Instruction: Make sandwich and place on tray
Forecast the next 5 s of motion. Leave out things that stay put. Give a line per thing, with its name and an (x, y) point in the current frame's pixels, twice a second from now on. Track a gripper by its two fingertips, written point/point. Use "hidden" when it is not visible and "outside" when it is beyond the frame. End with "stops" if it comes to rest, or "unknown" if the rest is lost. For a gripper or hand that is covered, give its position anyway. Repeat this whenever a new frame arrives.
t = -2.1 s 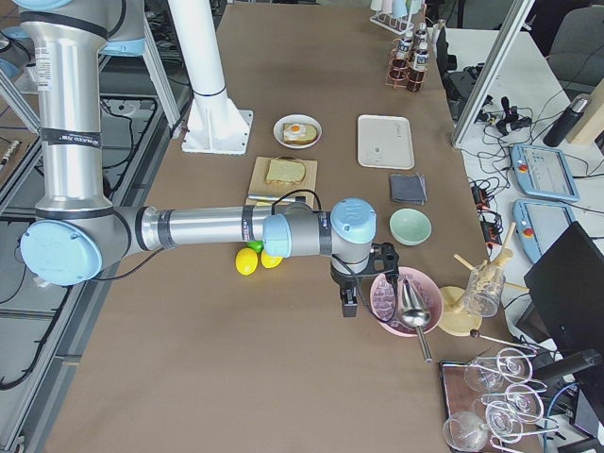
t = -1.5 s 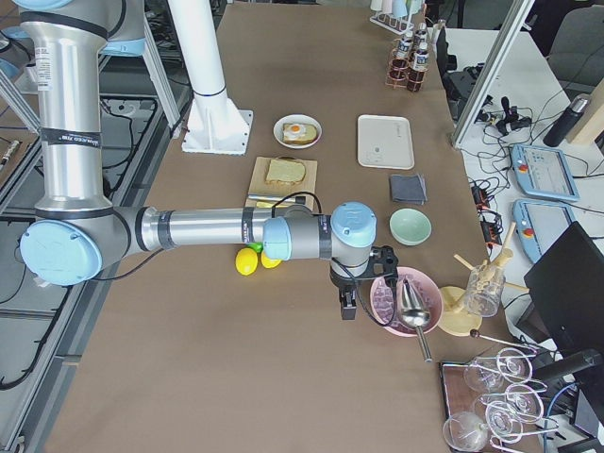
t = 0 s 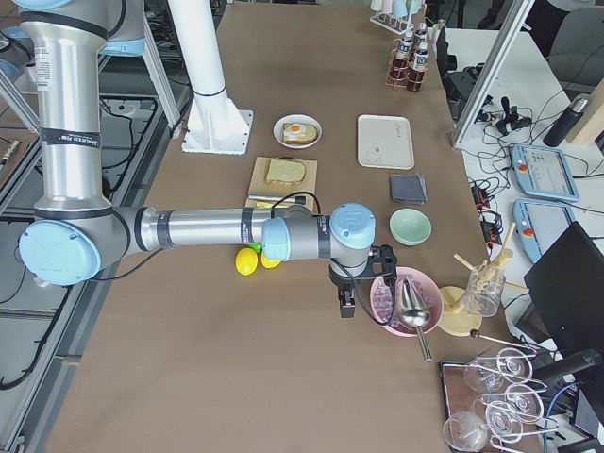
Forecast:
robot's left gripper: outside outside outside outside outside outside outside outside/(363, 5) (367, 3)/(361, 9) (359, 23)/(355, 27) (356, 32)/(353, 35)
robot's right gripper: (341, 278)/(344, 311) (342, 278)/(346, 311) (341, 278)/(344, 311) (341, 278)/(344, 311) (341, 277)/(345, 310) (341, 276)/(345, 309) (357, 253)/(364, 284) (371, 199)/(381, 223) (359, 168)/(366, 190) (340, 152)/(344, 174) (319, 150)/(321, 171)

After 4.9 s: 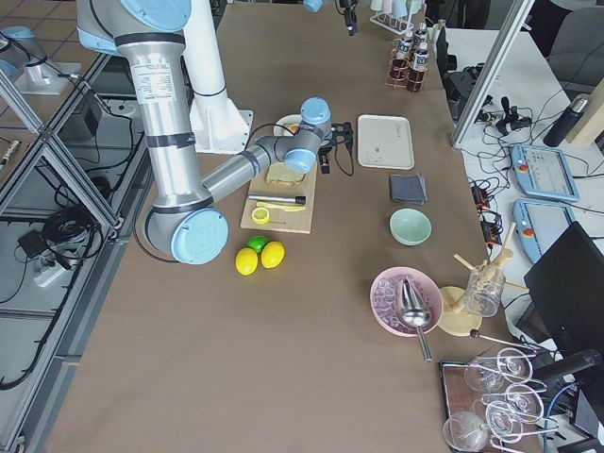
plain bread slice: (285, 172) (285, 172) (285, 172) (285, 172) (284, 167) (282, 159) (284, 150) (290, 141) (296, 131) (295, 124) (292, 117)
robot's right gripper: (324, 149)/(326, 171) (297, 155)/(296, 177) (286, 161)/(284, 182) (284, 168)/(283, 187) (284, 175)/(283, 184) (283, 166)/(282, 169) (284, 153)/(284, 154) (293, 143)/(293, 143) (300, 138)/(300, 139) (297, 133)/(297, 134) (290, 123)/(290, 123)

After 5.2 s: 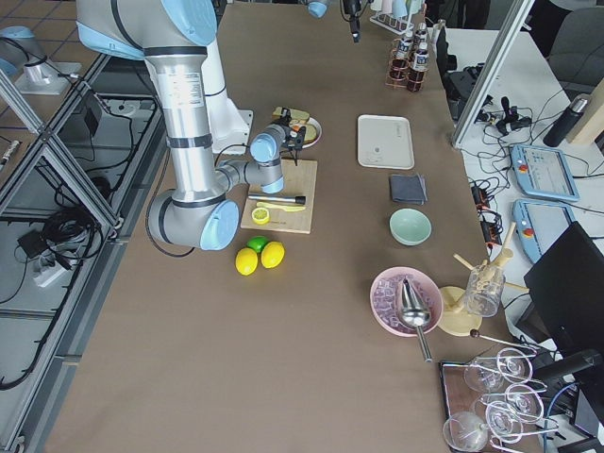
plain bread slice: (291, 115) (299, 117) (307, 119) (304, 121) (300, 123) (297, 125) stops
robot's left gripper: (359, 38)/(357, 42) (359, 39)/(357, 42) (360, 39)/(358, 43) (363, 41)/(361, 44) (364, 41)/(362, 45) (364, 41)/(362, 45) (364, 41)/(362, 45) (364, 41)/(362, 45) (364, 41)/(362, 44) (363, 55)/(362, 58) (348, 83)/(349, 85)
robot's right gripper: (289, 119)/(289, 119) (292, 118)/(292, 118) (302, 119)/(302, 120) (308, 123)/(308, 123) (303, 123)/(303, 124) (297, 127)/(297, 128) (294, 128)/(294, 128) (295, 123)/(293, 133) (303, 110)/(301, 133) (322, 109)/(318, 134) (343, 144)/(339, 170)

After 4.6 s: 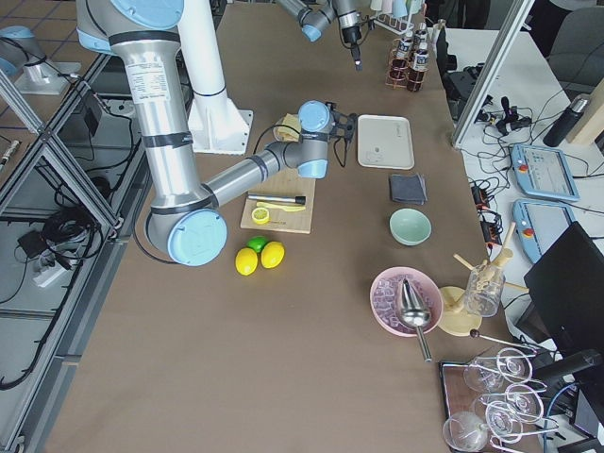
plain bread slice: (296, 127) (296, 127) (296, 127) (296, 127) (296, 127) (296, 127) (296, 127) (296, 125) (295, 124) (306, 121) (329, 118)
round white plate: (297, 131) (297, 131) (297, 131) (297, 131) (297, 131) (297, 131) (298, 131) (299, 130) (300, 128) (312, 126) (333, 122)
bread slice with fried egg: (299, 133) (299, 133) (299, 133) (299, 133) (299, 133) (299, 133) (299, 133) (300, 131) (301, 130) (312, 127) (334, 124)
robot's left gripper: (361, 65)/(360, 68) (340, 88)/(342, 89) (317, 104)/(318, 105) (312, 109)/(313, 110) (304, 113)/(304, 114) (299, 116)/(299, 117) (298, 117)/(298, 118) (295, 119)/(295, 119) (296, 117)/(296, 117) (308, 112)/(308, 112) (324, 108)/(324, 108)
robot's right gripper: (331, 115)/(326, 140) (346, 157)/(343, 184) (340, 203)/(341, 230) (333, 219)/(335, 246) stops

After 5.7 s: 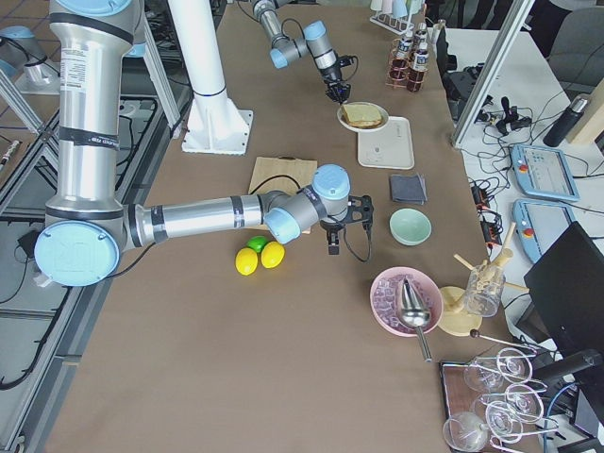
plain bread slice: (361, 113) (378, 118) (384, 124) (384, 129) (383, 132) stops
round white plate: (362, 117) (379, 121) (385, 127) (385, 131) (385, 135) stops
bread slice with fried egg: (364, 119) (381, 124) (386, 129) (386, 134) (385, 138) stops
robot's left gripper: (347, 109)/(347, 109) (363, 112)/(364, 112) (367, 120)/(368, 120) (366, 124)/(367, 124) (366, 124)/(367, 124) (367, 123)/(370, 123) (368, 114)/(380, 114) (363, 97)/(373, 99) (361, 72)/(367, 76) (360, 53)/(365, 57) (357, 26)/(358, 32)
robot's right gripper: (333, 222)/(334, 249) (333, 222)/(334, 250) (334, 223)/(335, 250) (334, 223)/(335, 251) (334, 223)/(335, 250) (335, 223)/(335, 250) (336, 222)/(337, 250) (337, 223)/(338, 250) (341, 235)/(343, 263) (350, 253)/(356, 282) (345, 272)/(352, 304)

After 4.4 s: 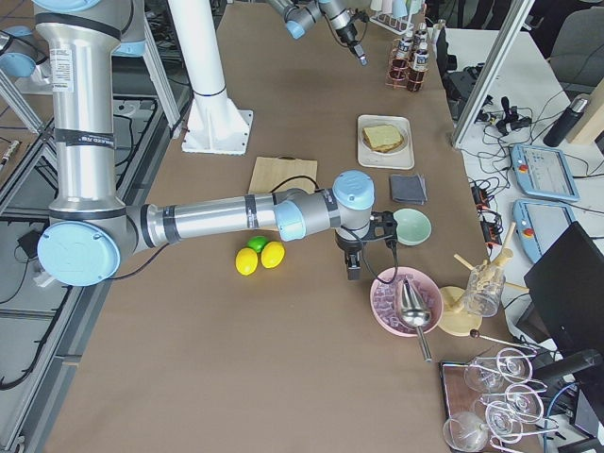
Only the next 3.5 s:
robot's left gripper: (361, 57)/(366, 61) (358, 32)/(359, 38) (353, 5)/(351, 13) outside stops
robot's right gripper: (349, 249)/(354, 278) (347, 268)/(353, 299) (336, 284)/(341, 318) (332, 291)/(336, 325) (326, 296)/(329, 330) (335, 283)/(338, 317) stops

